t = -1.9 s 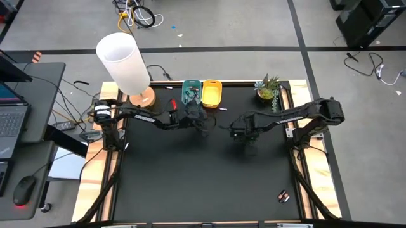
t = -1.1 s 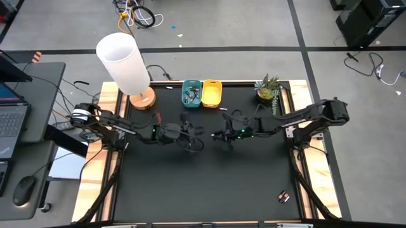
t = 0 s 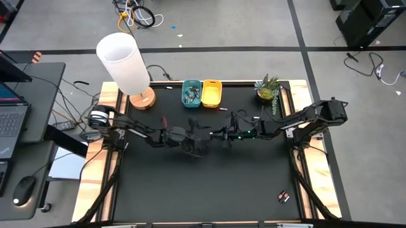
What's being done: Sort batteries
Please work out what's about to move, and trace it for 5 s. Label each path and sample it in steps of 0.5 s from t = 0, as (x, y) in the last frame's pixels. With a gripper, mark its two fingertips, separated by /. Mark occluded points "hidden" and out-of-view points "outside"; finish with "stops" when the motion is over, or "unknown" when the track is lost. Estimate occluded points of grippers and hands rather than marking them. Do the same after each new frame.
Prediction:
copper and black battery: (214, 133) (213, 133) (212, 131) (210, 129) (208, 126) (208, 126) (208, 126) (208, 125) (206, 117) (200, 104) (196, 94)
left gripper: (211, 127)/(210, 139) (215, 129)/(212, 142) (215, 129)/(212, 142) (213, 126)/(211, 138) (208, 122)/(210, 134) (207, 123)/(209, 131) (207, 125)/(209, 128) (207, 123)/(208, 127) (204, 116)/(206, 119) (199, 103)/(200, 106) (195, 93)/(196, 97)
right gripper: (214, 131)/(215, 135) (214, 131)/(214, 135) (212, 130)/(213, 133) (210, 127)/(212, 130) (209, 124)/(210, 127) (209, 123)/(210, 126) (209, 124)/(211, 127) (208, 121)/(211, 127) (212, 120)/(215, 127) (218, 122)/(219, 127) (220, 122)/(221, 127)

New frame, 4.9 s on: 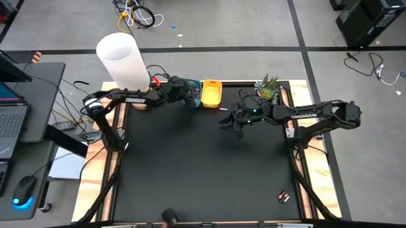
left gripper: (195, 93)/(196, 96) (196, 91)/(198, 98) (199, 108)/(199, 118) (206, 123)/(202, 132) (210, 127)/(205, 133) (211, 123)/(207, 127) (211, 120)/(208, 124) (210, 118)/(209, 122) stops
right gripper: (219, 122)/(220, 128) (223, 120)/(223, 125) (243, 131)/(244, 136) (252, 157)/(256, 161) (259, 172)/(264, 176) (264, 180)/(269, 184) (268, 185)/(273, 189) (271, 188)/(276, 192) (276, 192)/(282, 196) (280, 193)/(285, 198) (280, 194)/(285, 198)

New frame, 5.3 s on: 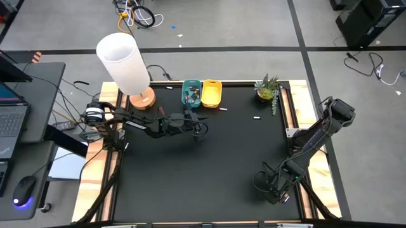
copper and black battery: (284, 197) (283, 197) (282, 196) (282, 196) hidden hidden hidden (197, 97) (195, 97) (191, 97) (190, 97)
copper and black battery: hidden hidden hidden hidden hidden (275, 191) (272, 189) (267, 185) (259, 178) (249, 170) hidden
left gripper: (209, 117)/(207, 122) (209, 117)/(207, 122) (209, 117)/(207, 122) (209, 117)/(207, 122) (209, 117)/(207, 122) (209, 118)/(207, 122) (206, 116)/(204, 120) (202, 112)/(200, 116) (199, 107)/(197, 111) (197, 102)/(196, 105) (197, 102)/(196, 105)
right gripper: (280, 194)/(285, 198) (280, 195)/(284, 198) (280, 195)/(283, 198) (274, 190)/(277, 193) (259, 177)/(262, 180) (245, 165)/(247, 168) (227, 140)/(228, 144) (206, 108)/(207, 112) (198, 94)/(199, 100) (198, 93)/(200, 101) (202, 105)/(204, 113)

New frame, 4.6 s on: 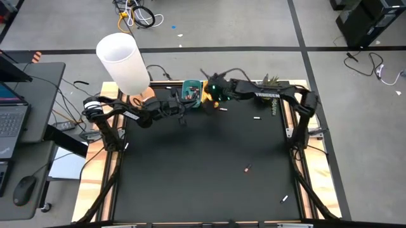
copper and black battery: (247, 168) hidden hidden hidden hidden (212, 142) (211, 143) (211, 144) (209, 146) (205, 140) (200, 131)
left gripper: (197, 101)/(195, 104) (197, 102)/(196, 105) (198, 104)/(197, 107) (199, 105)/(197, 108) (197, 102)/(196, 105) (195, 101)/(195, 104) (195, 104)/(194, 108) (195, 108)/(194, 111) (195, 118)/(193, 121) (195, 122)/(192, 128) (196, 120)/(193, 129)
right gripper: (198, 93)/(200, 101) (203, 108)/(205, 116) (209, 122)/(211, 130) (214, 137)/(216, 144) (214, 137)/(215, 145) (213, 138)/(214, 145) (213, 140)/(214, 146) (213, 142)/(213, 147) (211, 144)/(212, 148) (208, 139)/(208, 142) (203, 129)/(203, 132)

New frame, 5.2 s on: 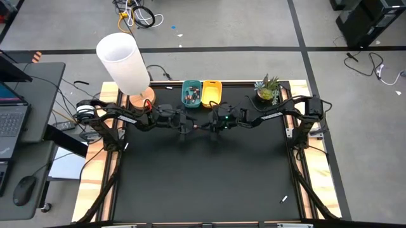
copper and black battery: (199, 127) (197, 123) (191, 106) (193, 94) stops
left gripper: (197, 120)/(193, 130) (195, 121)/(194, 124) (191, 105)/(190, 108) (194, 94)/(193, 97) (196, 100)/(195, 105) (198, 106)/(197, 114) (204, 121)/(203, 128) (216, 149)/(214, 153) (226, 164)/(224, 166) (227, 166)/(225, 169) (227, 161)/(226, 163)
right gripper: (200, 125)/(200, 129) (201, 123)/(201, 127) (204, 119)/(205, 125) (207, 122)/(207, 128) (211, 130)/(212, 136) (216, 138)/(217, 144) (226, 157)/(229, 162) (246, 191)/(251, 196) (270, 204)/(275, 208) (277, 199)/(283, 204) (280, 198)/(286, 202)

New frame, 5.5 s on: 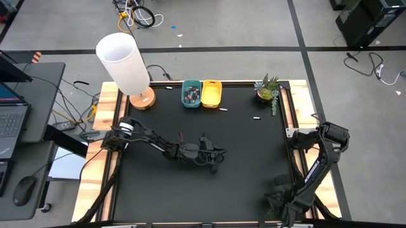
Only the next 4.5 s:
silver and black battery: hidden hidden (223, 137) (213, 105) (213, 91) stops
left gripper: (227, 150)/(226, 153) (202, 139)/(201, 142) (187, 134)/(186, 136) (185, 125)/(184, 128) (186, 114)/(185, 117) (183, 108)/(183, 110) (183, 107)/(183, 110) (187, 106)/(187, 109) (193, 104)/(192, 107) (193, 104)/(192, 107)
right gripper: (282, 198)/(285, 201) (259, 195)/(262, 198) (223, 136)/(224, 139) (213, 104)/(213, 107) (212, 90)/(212, 93) (215, 90)/(215, 96) (224, 89)/(224, 96) (238, 103)/(240, 109) (250, 113)/(252, 119) (255, 114)/(257, 120)

